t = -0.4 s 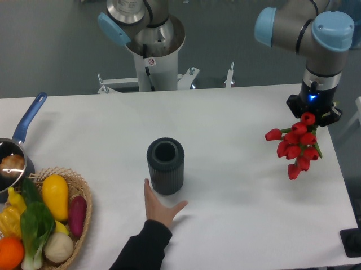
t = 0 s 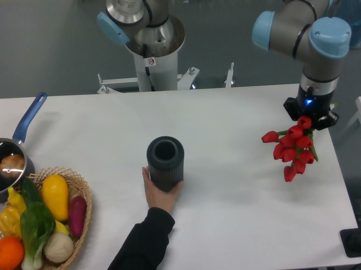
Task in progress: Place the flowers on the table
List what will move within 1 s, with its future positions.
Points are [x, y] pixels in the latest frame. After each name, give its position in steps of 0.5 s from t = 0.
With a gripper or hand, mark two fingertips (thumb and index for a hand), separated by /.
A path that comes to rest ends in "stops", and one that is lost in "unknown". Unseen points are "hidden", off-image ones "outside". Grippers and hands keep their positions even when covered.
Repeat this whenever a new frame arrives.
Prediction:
red tulip bouquet: [294, 145] [269, 162] [242, 174]
dark ribbed cylindrical vase: [165, 163] [138, 188] [138, 189]
robot gripper: [304, 127]/[312, 130] [278, 143]/[285, 147] [250, 155]/[260, 159]
human hand: [182, 182]/[144, 168] [157, 205]/[120, 193] outside

